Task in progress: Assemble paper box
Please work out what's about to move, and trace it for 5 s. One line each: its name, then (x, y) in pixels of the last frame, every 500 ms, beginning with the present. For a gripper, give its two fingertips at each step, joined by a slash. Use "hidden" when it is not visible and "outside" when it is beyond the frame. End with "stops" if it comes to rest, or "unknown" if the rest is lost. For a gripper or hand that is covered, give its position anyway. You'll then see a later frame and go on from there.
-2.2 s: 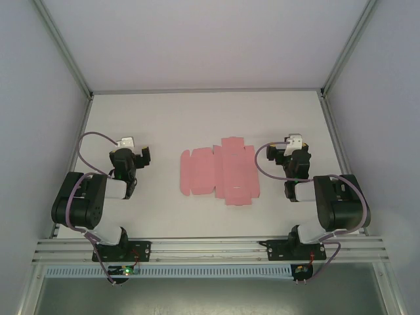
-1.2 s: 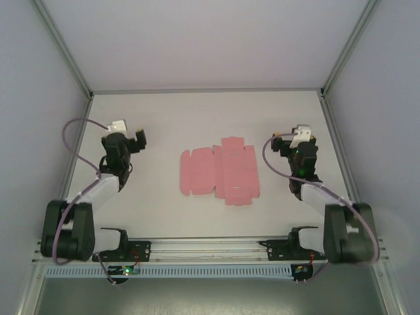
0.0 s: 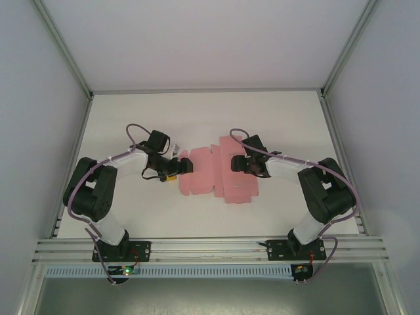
pink paper box: (221, 170) (221, 167) (221, 164) (222, 158) (223, 145) (226, 137) (229, 132) (226, 135) (217, 141) (211, 145) (212, 153)
robot's left gripper: (178, 177)/(193, 171) (186, 172)/(197, 167) (189, 157)/(196, 154) (193, 155)/(193, 155) (196, 141)/(196, 141) (195, 142)/(195, 143) (192, 136)/(192, 137) (161, 139)/(183, 141) (182, 129)/(199, 143) (176, 118)/(191, 141) (174, 122)/(189, 144)
robot's right gripper: (234, 164)/(247, 165) (233, 162)/(246, 163) (234, 162)/(246, 164) (242, 157)/(257, 159) (254, 151)/(266, 152) (254, 148)/(262, 146) (261, 146)/(261, 146) (263, 146)/(263, 146) (236, 157)/(236, 157) (244, 146)/(244, 146) (247, 152)/(247, 152)

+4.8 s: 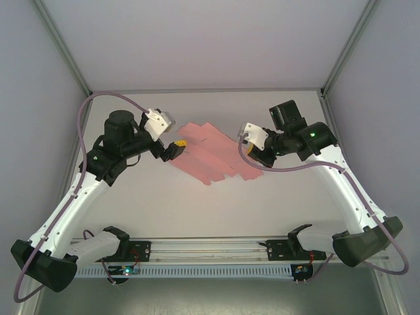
pink paper box: (213, 153) (211, 153) (215, 152) (216, 156) (216, 162) (214, 174) (211, 179) (208, 178) (206, 174) (205, 169) (203, 165)
robot's left gripper: (167, 118)/(185, 141) (181, 123)/(192, 141) (189, 133)/(190, 133) (184, 131)/(188, 137) (150, 130)/(171, 140) (153, 138)/(175, 134) (166, 140)/(183, 133) (179, 144)/(193, 140) (187, 147)/(203, 147) (180, 146)/(198, 144) (174, 151)/(187, 149)
robot's right gripper: (248, 151)/(248, 151) (245, 151)/(245, 151) (237, 152)/(240, 139) (231, 134)/(232, 134) (225, 145)/(225, 145) (222, 145)/(222, 145) (219, 152)/(219, 152) (217, 147)/(217, 147) (218, 146)/(218, 146) (221, 145)/(221, 145) (225, 144)/(225, 144)

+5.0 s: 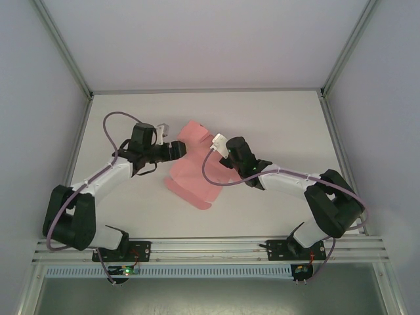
pink paper box: (203, 165) (204, 166) (207, 175) (213, 180) (215, 173) (214, 175) (218, 177) (220, 180) (220, 183) (215, 183) (213, 181)
robot's left gripper: (174, 151)/(186, 148) (186, 151)/(187, 150) (194, 160)/(194, 160) (195, 163)/(200, 165) (167, 142)/(189, 145) (165, 147)/(181, 143) (190, 157)/(197, 159) (195, 164)/(201, 168) (201, 164)/(208, 168) (203, 158)/(205, 159) (204, 159)/(205, 159)
robot's right gripper: (225, 144)/(225, 144) (225, 145)/(225, 144) (223, 149)/(223, 149) (220, 150)/(220, 150) (223, 147)/(223, 147) (222, 148)/(222, 148) (222, 150)/(222, 149) (223, 152)/(223, 152) (221, 156)/(221, 156) (222, 157)/(222, 157) (221, 160)/(221, 159)

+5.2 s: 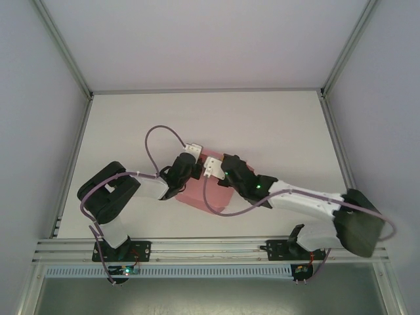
pink paper box: (214, 180) (215, 182) (218, 182) (217, 182) (214, 181) (213, 179) (212, 177) (212, 175) (211, 173) (212, 170) (214, 165)
robot's left gripper: (198, 157)/(200, 158) (205, 159)/(206, 159) (208, 158)/(209, 159) (205, 156)/(207, 157) (198, 158)/(205, 161) (203, 154)/(203, 155) (201, 155)/(202, 155) (197, 147)/(198, 147) (198, 150)/(199, 150) (195, 149)/(196, 149) (194, 140)/(195, 140)
robot's right gripper: (218, 164)/(222, 157) (240, 136)/(256, 128) (217, 151)/(228, 147) (211, 155)/(219, 151) (209, 155)/(215, 152) (209, 154)/(216, 151) (211, 153)/(221, 149) (239, 142)/(260, 136) (236, 160)/(253, 155) (228, 152)/(244, 148) (242, 156)/(263, 150)

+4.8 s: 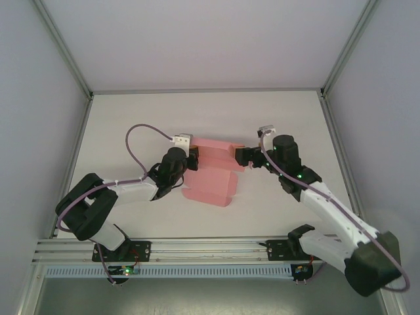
pink paper box: (212, 169) (215, 165) (216, 165) (215, 166) (208, 158) (208, 162) (207, 163) (209, 159) (214, 156) (214, 159) (206, 165)
robot's left gripper: (195, 146)/(197, 147) (193, 137)/(194, 137) (197, 139)/(198, 139) (201, 142)/(202, 142) (190, 137)/(191, 137) (194, 141)/(195, 141) (194, 141)/(195, 141) (192, 141)/(193, 141) (191, 140)/(192, 140) (193, 146)/(194, 146) (187, 145)/(188, 145)
robot's right gripper: (237, 148)/(257, 143) (245, 161)/(267, 156) (244, 154)/(266, 149) (233, 155)/(254, 148) (252, 153)/(275, 145) (245, 147)/(256, 143) (221, 155)/(228, 149) (225, 141)/(228, 140) (233, 132)/(233, 132) (230, 136)/(235, 135) (220, 135)/(241, 127)

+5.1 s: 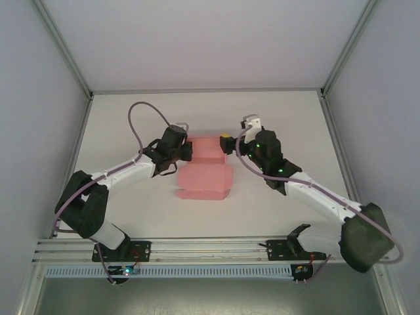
pink paper box: (205, 167) (184, 161) (188, 161) (192, 163) (196, 164) (197, 165) (197, 165) (199, 165) (201, 154) (205, 142) (205, 142)
robot's left gripper: (188, 146)/(189, 146) (202, 134)/(202, 135) (216, 162)/(215, 163) (232, 167)/(213, 181) (190, 116)/(203, 139) (150, 139)/(172, 138) (170, 151)/(183, 150) (175, 154)/(178, 154) (181, 142)/(181, 142) (189, 127)/(190, 127) (193, 129)/(193, 129)
robot's right gripper: (223, 133)/(246, 126) (262, 136)/(285, 136) (270, 148)/(293, 150) (268, 151)/(290, 154) (239, 139)/(257, 131) (207, 134)/(213, 118) (209, 145)/(212, 135) (211, 141)/(212, 141) (217, 132)/(217, 132) (220, 123)/(220, 123) (224, 130)/(224, 130)

